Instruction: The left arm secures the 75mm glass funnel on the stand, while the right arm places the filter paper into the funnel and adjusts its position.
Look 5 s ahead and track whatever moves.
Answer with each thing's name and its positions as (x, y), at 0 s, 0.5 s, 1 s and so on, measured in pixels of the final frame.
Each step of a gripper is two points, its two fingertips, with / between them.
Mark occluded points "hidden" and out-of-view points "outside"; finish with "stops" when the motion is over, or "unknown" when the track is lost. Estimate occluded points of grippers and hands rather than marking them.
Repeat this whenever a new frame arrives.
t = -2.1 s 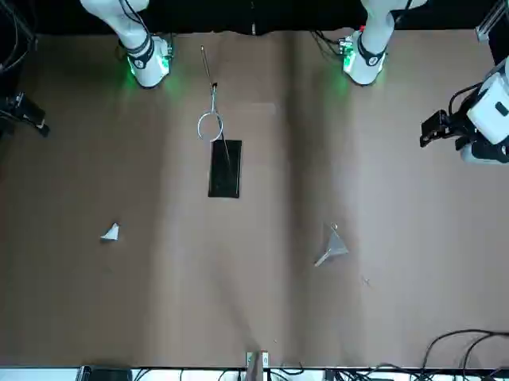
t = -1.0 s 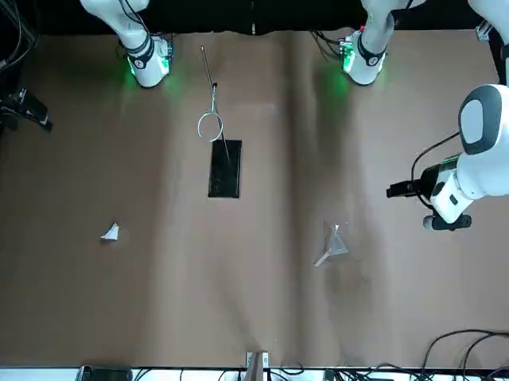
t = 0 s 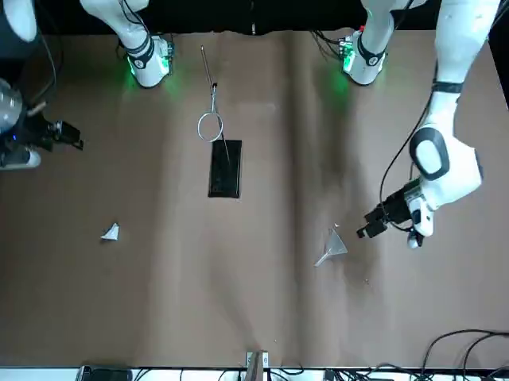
clear funnel: (333, 247) (333, 247) (333, 247) (333, 247) (333, 248) (334, 252) (329, 253) (310, 229) (292, 196) (289, 175) (285, 154)
left gripper: (83, 143)/(81, 149) (87, 168)/(87, 174) (85, 186)/(84, 192) (92, 207)/(88, 214) (100, 227)/(88, 241) (101, 233)/(87, 250) (102, 234)/(90, 252) (106, 234)/(97, 251) (107, 234)/(100, 247) (107, 234)/(103, 242) (107, 234)/(105, 237)
right gripper: (358, 232)/(361, 237) (349, 230)/(345, 249) (346, 234)/(344, 251) (344, 238)/(343, 251) (342, 242)/(343, 249) (343, 247)/(345, 252) (341, 246)/(343, 250) (323, 220)/(326, 225) (306, 188)/(309, 193) (303, 171)/(305, 175) (299, 153)/(301, 158)

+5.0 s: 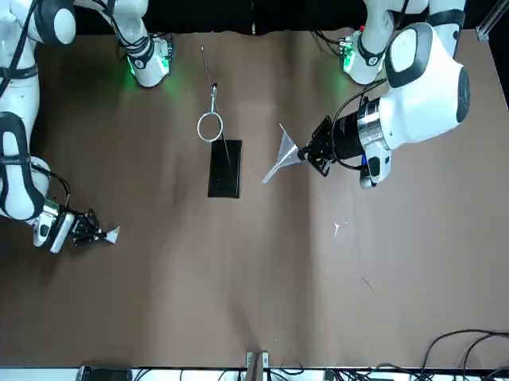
clear funnel: (285, 154) (275, 140) (264, 125) (255, 111) (253, 108) (253, 109) (255, 110) (257, 111) (261, 107) (264, 101) (265, 100)
folded white filter paper: (111, 236) (93, 214) (79, 192) (92, 176) (92, 162) (88, 161) stops
left gripper: (107, 234)/(105, 237) (87, 213)/(85, 216) (72, 192)/(71, 196) (85, 177)/(84, 180) (85, 161)/(84, 165) (81, 160)/(80, 164) stops
right gripper: (299, 153)/(301, 158) (290, 141)/(291, 146) (280, 129)/(281, 133) (271, 116)/(271, 120) (270, 113)/(270, 118) (270, 115)/(270, 119) (271, 117)/(271, 121) (273, 117)/(273, 121) (277, 111)/(277, 116) (277, 104)/(278, 109) (278, 99)/(279, 104)

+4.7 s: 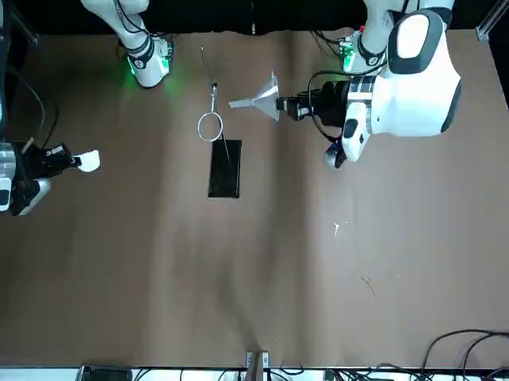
clear funnel: (264, 99) (266, 100) (273, 111) (296, 138) (306, 154) (306, 161) (304, 168) (290, 163) (264, 156) (233, 146) (215, 129)
right gripper: (277, 102)/(278, 106) (279, 98)/(279, 103) (285, 106)/(285, 110) (303, 125)/(303, 129) (311, 137)/(312, 141) (309, 142)/(311, 145) (306, 146)/(309, 148) (293, 140)/(296, 142) (269, 133)/(272, 135) (241, 125)/(244, 127) (225, 111)/(228, 113)

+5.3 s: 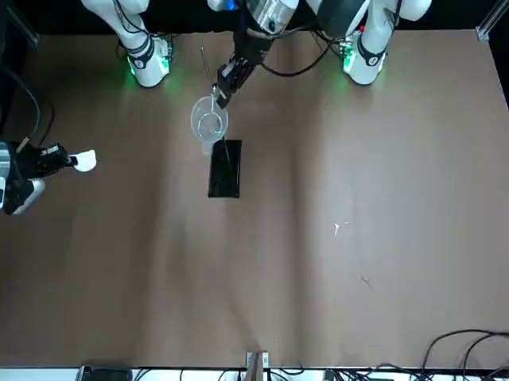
clear funnel: (209, 121) (198, 113) (193, 108) (196, 106) (200, 104) (201, 106) (203, 110) (206, 114) (207, 117) stops
folded white filter paper: (84, 161) (84, 161) (84, 161) (84, 161) (84, 161) (84, 161) (90, 158) (106, 149) (132, 134) (153, 118) (162, 112)
left gripper: (77, 160)/(76, 164) (77, 160)/(76, 164) (76, 160)/(76, 164) (76, 160)/(76, 164) (76, 160)/(76, 164) (76, 160)/(76, 164) (83, 156)/(82, 160) (99, 148)/(99, 152) (124, 132)/(124, 137) (146, 116)/(146, 121) (154, 111)/(154, 116)
right gripper: (220, 105)/(224, 106) (210, 99)/(213, 101) (206, 96)/(210, 97) (210, 95)/(213, 96) (213, 92)/(216, 94) (214, 95)/(217, 97) (215, 99)/(218, 100) (217, 103)/(221, 105) (218, 106)/(221, 108) stops

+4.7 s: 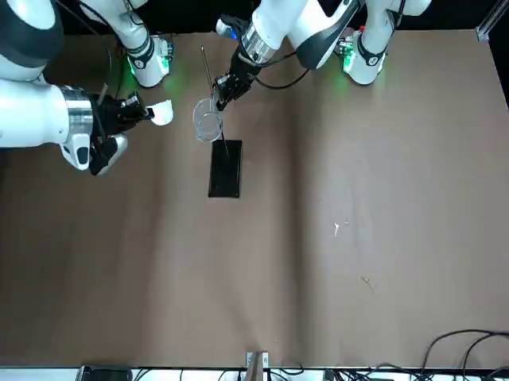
folded white filter paper: (161, 113) (164, 112) (175, 111) (187, 111) (198, 116) (207, 124) stops
left gripper: (153, 111)/(153, 116) (156, 111)/(156, 116) (167, 110)/(167, 115) (179, 109)/(179, 114) (191, 114)/(191, 118) (200, 119)/(200, 124) (200, 118)/(201, 124) (166, 141)/(167, 146) (134, 147)/(134, 153) (108, 141)/(109, 147) (90, 136)/(90, 142)
right gripper: (219, 108)/(222, 110) (219, 109)/(222, 110) (218, 113)/(228, 112) (218, 117)/(235, 115) (230, 134)/(242, 135) (254, 149)/(253, 166) (270, 152)/(274, 187) (279, 159)/(295, 195) (300, 154)/(315, 183) (325, 145)/(335, 163) (357, 140)/(363, 150)

